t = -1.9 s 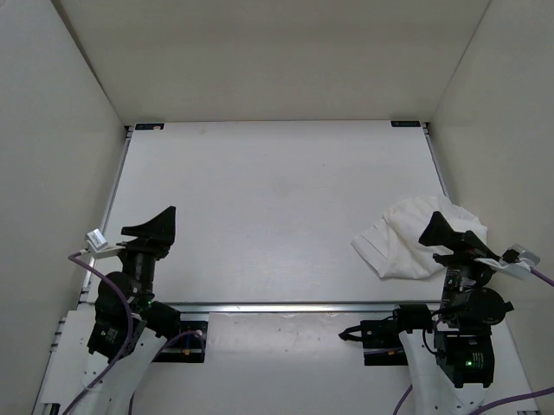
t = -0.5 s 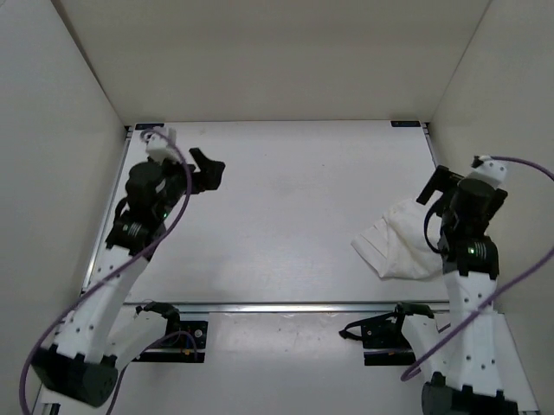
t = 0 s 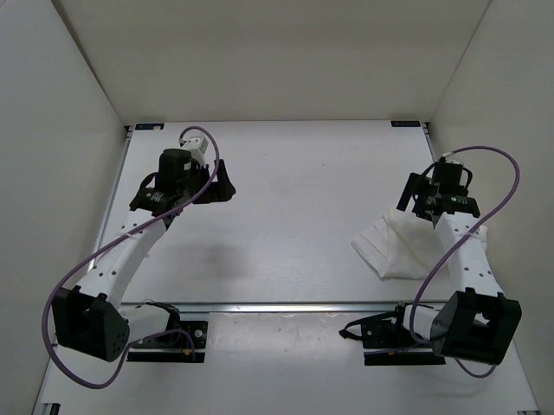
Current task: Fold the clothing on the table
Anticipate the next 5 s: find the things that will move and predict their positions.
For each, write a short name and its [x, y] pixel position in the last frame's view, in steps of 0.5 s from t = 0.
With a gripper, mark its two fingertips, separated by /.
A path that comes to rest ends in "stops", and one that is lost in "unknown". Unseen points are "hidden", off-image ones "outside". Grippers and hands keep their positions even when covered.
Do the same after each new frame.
white pleated skirt: [417, 238] [417, 238] [417, 238] [404, 230] [315, 168] [281, 227] [280, 235] [280, 237] [278, 237] stops
robot's left gripper: [206, 191]/[234, 189] [202, 201]/[231, 201] [204, 204]/[232, 204] [209, 208]/[236, 207] [220, 218]/[245, 219] [215, 212]/[241, 214] [249, 247]/[272, 254] [271, 266]/[293, 275] [289, 243]/[312, 257] [297, 227]/[321, 241] [301, 226]/[310, 230]
robot's right gripper: [404, 206]/[435, 216] [393, 207]/[421, 215] [397, 211]/[424, 216] [412, 199]/[412, 199] [309, 116]/[309, 116] [332, 194]/[332, 194] [330, 223]/[340, 222] [346, 235]/[347, 235] [332, 237]/[332, 237] [325, 238]/[325, 238] [322, 239]/[323, 238]

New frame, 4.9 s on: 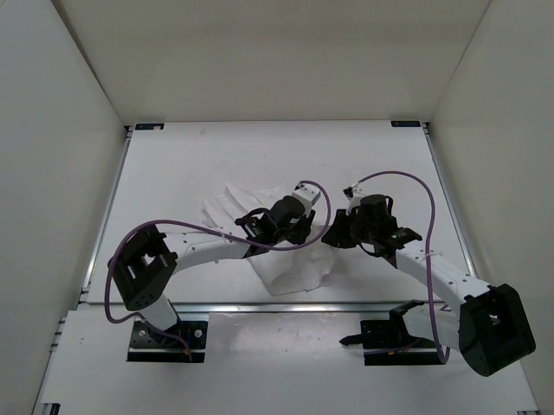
white pleated skirt: [274, 236] [274, 236] [274, 236] [277, 225] [275, 224] [270, 223] [293, 172] [309, 149] [288, 222] [292, 229] [297, 235]
robot's left gripper: [302, 226]/[311, 231] [296, 220]/[307, 225] [299, 219]/[299, 219] [311, 181]/[311, 181] [293, 181]/[293, 181] [286, 178]/[286, 178] [266, 160]/[266, 160] [241, 105]/[241, 105] [238, 222]/[238, 222] [257, 106]/[257, 106] [252, 199]/[252, 199]
robot's right gripper: [322, 239]/[323, 239] [321, 238]/[324, 237] [318, 239]/[326, 239] [317, 244]/[336, 243] [315, 261]/[329, 260] [313, 257]/[318, 256] [340, 211]/[340, 211] [371, 111]/[371, 111] [349, 231]/[349, 231] [369, 119]/[369, 119] [364, 210]/[364, 210]

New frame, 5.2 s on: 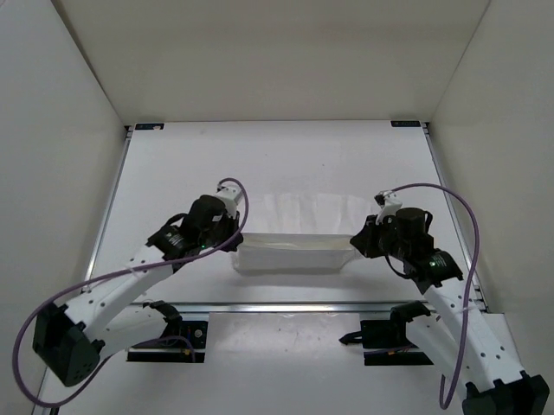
white pleated skirt: [299, 237] [303, 196] [308, 156] [304, 156] [295, 188] [288, 212] [283, 229] [281, 239] [303, 167] [288, 235] [277, 243]
robot's left gripper: [241, 238]/[241, 238] [242, 210]/[242, 210] [247, 108]/[247, 108] [239, 230]/[239, 230] [237, 221]/[237, 221] [247, 107]/[247, 107] [239, 236]/[239, 236] [236, 221]/[236, 221] [247, 127]/[247, 127] [235, 226]/[235, 226] [232, 226]/[232, 226]
robot's right gripper: [353, 240]/[353, 240] [344, 214]/[344, 214] [368, 110]/[368, 110] [356, 234]/[356, 234] [341, 225]/[341, 225] [375, 120]/[375, 120] [354, 239]/[354, 239] [342, 220]/[342, 220] [367, 139]/[367, 139] [352, 235]/[352, 235] [336, 217]/[336, 217]

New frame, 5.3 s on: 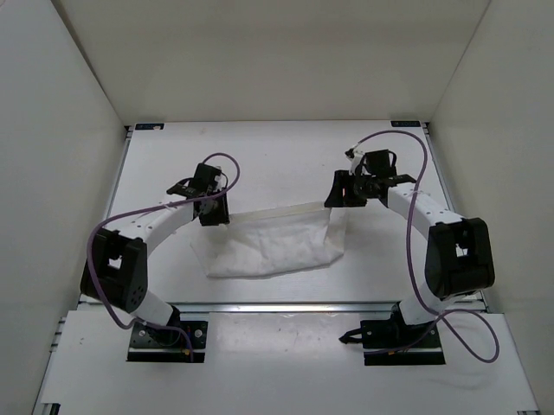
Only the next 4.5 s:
white pleated skirt: [272, 242] [272, 242] [272, 242] [275, 241] [288, 228] [294, 219] [296, 214] [294, 215] [289, 216] [285, 217]
robot's left gripper: [216, 223]/[228, 221] [215, 203]/[231, 202] [227, 242]/[227, 241] [224, 253]/[225, 253] [231, 250]/[232, 250] [271, 227]/[271, 227] [284, 222]/[284, 222] [276, 224]/[276, 224] [249, 201]/[258, 198] [286, 212]/[289, 212]
robot's right gripper: [327, 204]/[337, 204] [345, 211]/[368, 211] [328, 234]/[351, 232] [326, 231]/[340, 229] [339, 222]/[339, 222] [308, 189]/[308, 189] [280, 214]/[280, 214] [279, 212]/[289, 210] [308, 210]/[309, 210] [305, 214]/[306, 214]

